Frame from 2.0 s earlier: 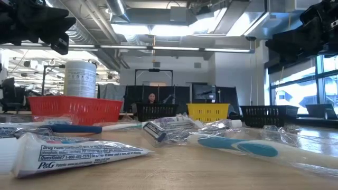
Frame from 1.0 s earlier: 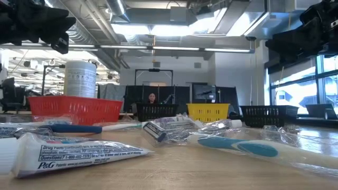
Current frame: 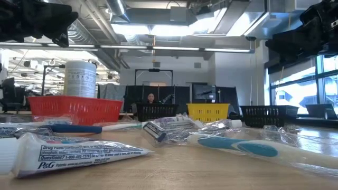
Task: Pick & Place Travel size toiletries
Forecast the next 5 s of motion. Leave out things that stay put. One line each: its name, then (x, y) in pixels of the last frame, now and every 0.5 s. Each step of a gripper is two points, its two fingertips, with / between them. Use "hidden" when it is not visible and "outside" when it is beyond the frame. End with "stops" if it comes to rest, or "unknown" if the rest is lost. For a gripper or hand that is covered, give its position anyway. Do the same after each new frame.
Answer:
robot's left gripper: (77, 15)/(72, 10) (80, 17)/(76, 13) (88, 29)/(87, 25) (87, 23)/(85, 19) (87, 23)/(85, 19) (91, 18)/(89, 12) (105, 15)/(104, 9) (125, 22)/(125, 16) (104, 50)/(104, 43) (28, 87)/(28, 83) outside
robot's right gripper: (273, 38)/(266, 44) (276, 36)/(268, 43) (265, 38)/(262, 43) (268, 50)/(273, 53) (262, 42)/(264, 44) (263, 26)/(264, 30) (252, 21)/(252, 25) (233, 42)/(231, 45) (229, 63)/(227, 66) (226, 57)/(223, 58) (219, 41)/(220, 41)

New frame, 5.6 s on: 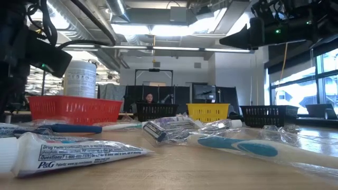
wrapped white and blue toothbrush: (29, 125) (52, 97) (64, 86) (66, 84) (57, 90) (50, 94) stops
wrapped dark blue razor: (61, 129) (68, 130) stops
robot's left gripper: outside (29, 110)/(28, 110) (74, 81)/(74, 81) (72, 86)/(72, 86) (65, 91)/(65, 92) (68, 91)/(68, 92) (70, 69)/(73, 67) (13, 52)/(15, 48) (0, 70)/(2, 67) outside outside

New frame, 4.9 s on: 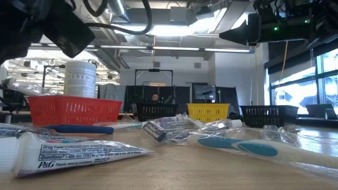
small white toothpaste tube: (13, 131) (13, 131) (13, 131) (16, 123) (14, 130) (26, 122) (75, 89) (131, 83) hidden hidden hidden
wrapped dark blue razor: (70, 130) (70, 130) (70, 130) (70, 130) (73, 130) (74, 130) (81, 130) stops
robot's left gripper: outside outside outside outside outside outside (37, 98)/(37, 98) (131, 91)/(133, 92) (136, 98)/(137, 99) (136, 97)/(138, 99) (146, 95)/(148, 96)
robot's right gripper: (219, 37)/(220, 38) (219, 37)/(220, 38) (219, 37)/(220, 38) (219, 37)/(220, 38) (219, 37)/(220, 38) (219, 37)/(220, 38) (219, 37)/(220, 38) (219, 37)/(220, 38) (219, 46)/(220, 48) (219, 49)/(221, 51) (219, 50)/(220, 52)

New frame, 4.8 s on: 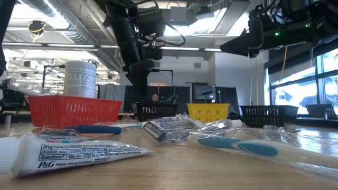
small clear toiletry packet: (280, 130) (280, 130) (280, 130) (280, 130) (280, 130) (280, 130) (240, 102) hidden hidden hidden hidden
robot's left gripper: (144, 95)/(146, 96) (147, 93)/(148, 93) (144, 90)/(145, 90) (144, 89)/(146, 89) (146, 90)/(148, 90) (145, 92)/(147, 91) (146, 92)/(144, 92) (144, 92)/(142, 93) (143, 93)/(140, 94) (141, 93)/(139, 94) (128, 71)/(128, 72)
robot's right gripper: (219, 49)/(221, 51) (219, 48)/(219, 50) (218, 61)/(216, 63) (264, 64)/(250, 70) (302, 112)/(275, 112) (291, 139)/(270, 134) (255, 117)/(251, 116) (200, 79)/(199, 78) (202, 105)/(202, 103) (186, 86)/(186, 84) (185, 75)/(182, 76)

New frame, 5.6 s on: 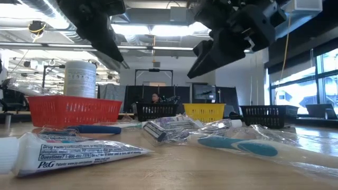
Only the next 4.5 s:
wrapped dark blue razor: (178, 132) (178, 132) (178, 132) (178, 132) (177, 132) (184, 129) (213, 90) (249, 88) (262, 99) (258, 111)
robot's right gripper: (196, 75)/(189, 78) (205, 80)/(196, 83) (215, 86)/(203, 90) (208, 119)/(196, 119) (205, 143)/(196, 140) (199, 137)/(197, 137) (222, 79)/(220, 78) (265, 80)/(263, 79) (272, 89)/(270, 89) (264, 102)/(261, 101)

